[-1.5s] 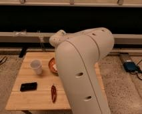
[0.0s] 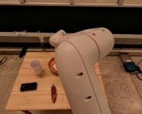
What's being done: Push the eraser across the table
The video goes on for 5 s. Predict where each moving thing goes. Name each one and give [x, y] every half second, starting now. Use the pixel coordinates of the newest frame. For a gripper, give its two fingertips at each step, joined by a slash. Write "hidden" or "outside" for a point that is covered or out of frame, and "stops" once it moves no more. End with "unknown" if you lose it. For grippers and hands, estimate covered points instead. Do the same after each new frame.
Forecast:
robot's right gripper: [55, 58]/[68, 57] [55, 58]/[68, 56] [52, 63]/[66, 61] [45, 75]/[60, 72] [42, 81]/[57, 76] [42, 82]/[57, 77] [42, 82]/[57, 77] [41, 84]/[55, 79] [39, 85]/[53, 80] [36, 85]/[50, 79] [31, 86]/[45, 78]

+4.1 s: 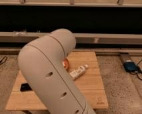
black rectangular eraser: [29, 87] [28, 87] [27, 87] [27, 87] [27, 87] [27, 87] [26, 88] [24, 88] [21, 88] [17, 89] [14, 89]
robot's right gripper: [38, 86]/[52, 80] [35, 85]/[49, 79] [31, 86]/[45, 78] [29, 88]/[43, 80] [35, 85]/[50, 79] [38, 84]/[52, 79] [36, 86]/[50, 80] [33, 88]/[47, 81] [30, 88]/[44, 81] [25, 88]/[39, 80] [20, 89]/[35, 80]

